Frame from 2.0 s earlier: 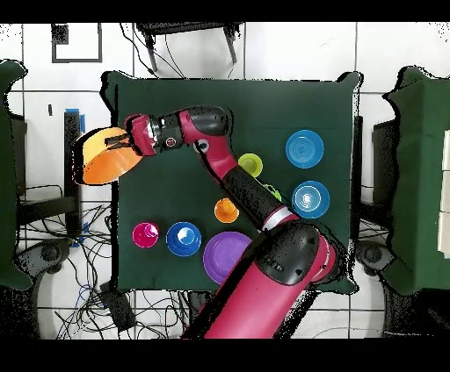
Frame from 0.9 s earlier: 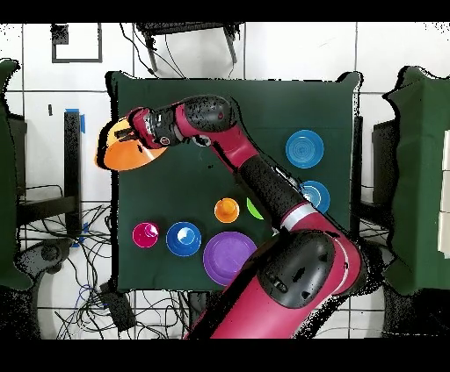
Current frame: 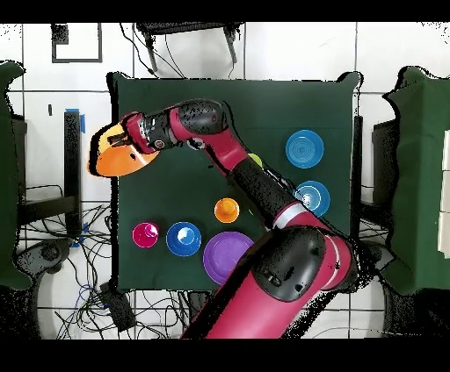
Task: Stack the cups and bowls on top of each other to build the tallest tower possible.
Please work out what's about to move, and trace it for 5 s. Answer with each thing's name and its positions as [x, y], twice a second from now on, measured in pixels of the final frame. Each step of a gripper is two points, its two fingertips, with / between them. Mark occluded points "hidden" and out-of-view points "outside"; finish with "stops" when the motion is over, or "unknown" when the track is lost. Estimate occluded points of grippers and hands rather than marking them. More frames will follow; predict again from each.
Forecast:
large orange bowl: [126, 150] [118, 154] [117, 157] [127, 159] [139, 162] [151, 177] [163, 188] [164, 193] [157, 199] [148, 199] [137, 198]
gripper: [110, 141]/[110, 141] [100, 144]/[100, 144] [96, 146]/[96, 146] [105, 148]/[105, 148] [122, 151]/[122, 151] [132, 169]/[132, 169] [140, 174]/[140, 174] [140, 177]/[140, 177] [131, 183]/[131, 183] [124, 179]/[124, 179] [119, 178]/[119, 178]

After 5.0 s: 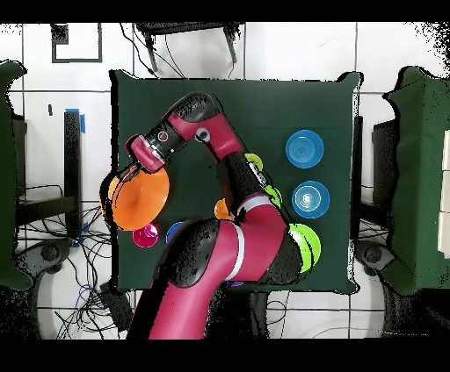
large orange bowl: [137, 197] [134, 200] [131, 174] [132, 167] [131, 158] [135, 158] [151, 143] [167, 121] [174, 119] [180, 118] [193, 119]
gripper: [121, 178]/[121, 178] [117, 178]/[117, 178] [114, 154]/[114, 154] [121, 136]/[121, 136] [125, 126]/[125, 126] [121, 127]/[121, 127] [133, 116]/[133, 116] [144, 101]/[144, 101] [147, 102]/[147, 102] [152, 105]/[152, 105] [162, 116]/[164, 116]

